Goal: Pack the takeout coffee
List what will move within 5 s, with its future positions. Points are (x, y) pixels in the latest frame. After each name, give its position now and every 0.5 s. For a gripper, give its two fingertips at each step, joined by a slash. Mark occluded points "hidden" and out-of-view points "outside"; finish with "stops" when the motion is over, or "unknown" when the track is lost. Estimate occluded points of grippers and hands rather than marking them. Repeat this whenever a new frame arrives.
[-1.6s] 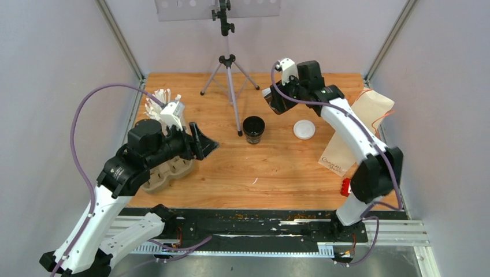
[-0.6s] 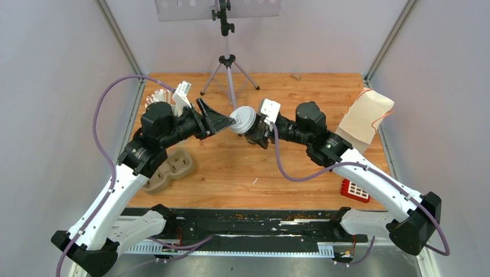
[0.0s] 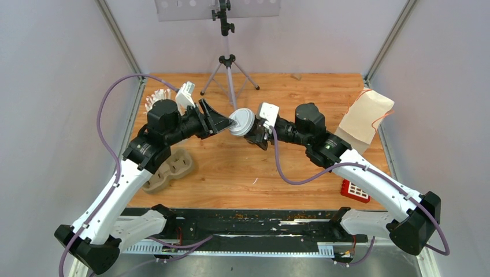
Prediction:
dark coffee cup with white lid: (247, 124) (247, 128) (248, 134) (251, 136) (252, 133) (251, 130) (249, 128) (245, 126) (228, 122) (219, 123) (219, 126)
robot's left gripper: (227, 124)/(234, 121) (230, 127)/(232, 126) (226, 127)/(227, 127) (223, 130)/(233, 128) (228, 133)/(235, 129) (236, 128)/(237, 127) (234, 126)/(234, 126) (229, 122)/(229, 122) (215, 117)/(215, 117) (208, 117)/(208, 117) (209, 120)/(210, 120)
robot's right gripper: (244, 136)/(250, 118) (244, 140)/(250, 122) (247, 147)/(254, 127) (250, 149)/(256, 131) (250, 144)/(257, 124) (249, 143)/(257, 123) (249, 144)/(257, 122) (252, 149)/(262, 126) (260, 155)/(272, 132) stops

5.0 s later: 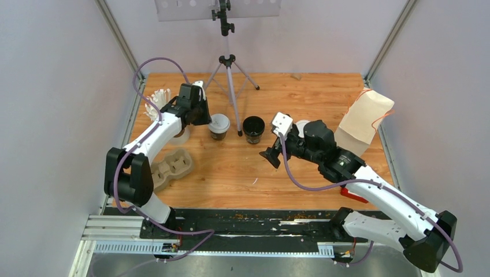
robot's left gripper: (209, 120)/(210, 120) (208, 121)/(211, 120) (206, 121)/(211, 121) (204, 115)/(210, 114) (191, 104)/(212, 104) (181, 145)/(202, 147) (194, 157)/(211, 161) (195, 161)/(212, 166) (188, 158)/(206, 162) stops
robot's right gripper: (259, 153)/(272, 132) (261, 154)/(274, 133) (261, 154)/(274, 134) (258, 154)/(273, 133) (254, 144)/(272, 131) (255, 123)/(264, 118) (263, 120)/(269, 117) (260, 118)/(264, 116) stops

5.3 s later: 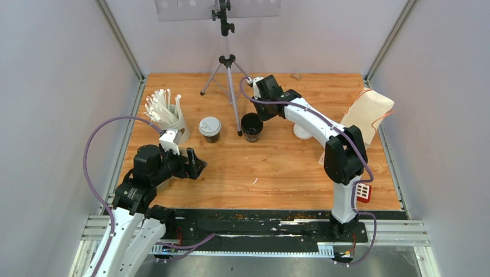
translucent brown cup: (252, 126) (251, 126) (250, 126) (250, 126) (250, 126) (253, 119) (256, 115) (250, 138) (247, 161) (256, 163) (254, 162)
black open cup: (252, 128) (251, 127) (250, 127) (250, 127) (250, 127) (257, 118) (269, 110) hidden (277, 106) hidden hidden
robot's right gripper: (261, 117)/(262, 117) (258, 115)/(258, 114) (255, 111)/(260, 108) (259, 117)/(260, 116) (259, 116)/(260, 115) (258, 112)/(258, 112) (261, 108)/(261, 108) (259, 126)/(259, 126) (252, 156)/(255, 155) (264, 121)/(277, 110) (273, 115)/(282, 104)

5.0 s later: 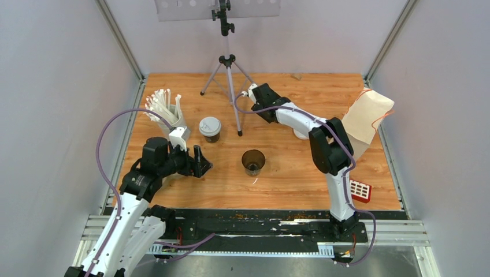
black open cup: hidden (263, 103) (263, 109) (264, 121) stops
robot's right gripper: (273, 114)/(282, 103) (279, 102)/(279, 101) (271, 111)/(272, 111) (271, 116)/(275, 114) (279, 113)/(287, 110) (299, 124)/(306, 120) (308, 126)/(316, 124) (310, 126)/(315, 124) (313, 127)/(314, 126) (314, 126)/(314, 126) (312, 123)/(312, 123)

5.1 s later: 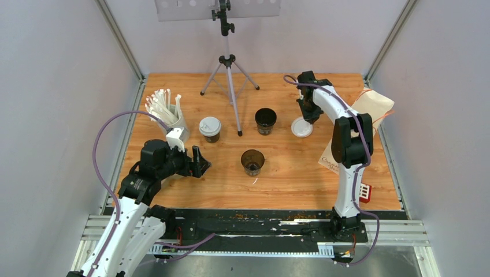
white plastic lid: (302, 126) (291, 124) (281, 121) (250, 148) (240, 149) (238, 149) (233, 155) (219, 164) stops
robot's left gripper: (192, 159)/(210, 163) (191, 159)/(209, 163) (198, 152)/(212, 154) (216, 145)/(228, 146) (220, 142)/(229, 143) (226, 146)/(226, 146) (230, 146)/(230, 146) (223, 144)/(227, 147) (222, 163)/(228, 165) (226, 167)/(231, 169) (228, 170)/(228, 170)
robot's right gripper: (312, 123)/(312, 122) (314, 113)/(314, 112) (301, 112)/(301, 112) (262, 143)/(263, 142) (253, 143)/(253, 143) (247, 145)/(248, 144) (242, 143)/(259, 131) (249, 148)/(265, 136) (255, 149)/(271, 136) (258, 151)/(275, 137) (261, 149)/(278, 135)

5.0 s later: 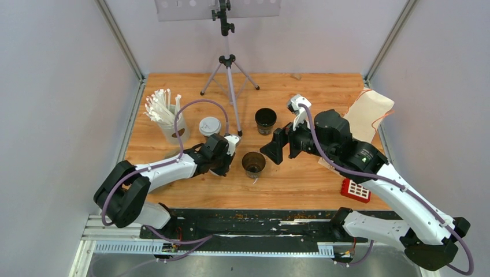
white plastic lid: (219, 165) (225, 153) (248, 146) (252, 149) (253, 147) (254, 145) (243, 156) (231, 179) (222, 184) hidden hidden
robot's left gripper: (228, 170)/(228, 170) (230, 152)/(230, 152) (247, 145)/(247, 145) (249, 148)/(249, 148) (249, 148)/(249, 148) (224, 132)/(237, 134) (196, 141)/(210, 137) (199, 151)/(211, 148) (213, 167)/(223, 168) (228, 186)/(235, 191) (234, 191)/(234, 191)
robot's right gripper: (261, 149)/(278, 135) (260, 152)/(275, 131) (252, 166)/(260, 135) (248, 164)/(255, 135) (249, 163)/(254, 136) (252, 157)/(259, 132) (249, 165)/(258, 145) (251, 173)/(261, 154) (253, 158)/(269, 142) (266, 140)/(291, 128) (272, 139)/(297, 127)

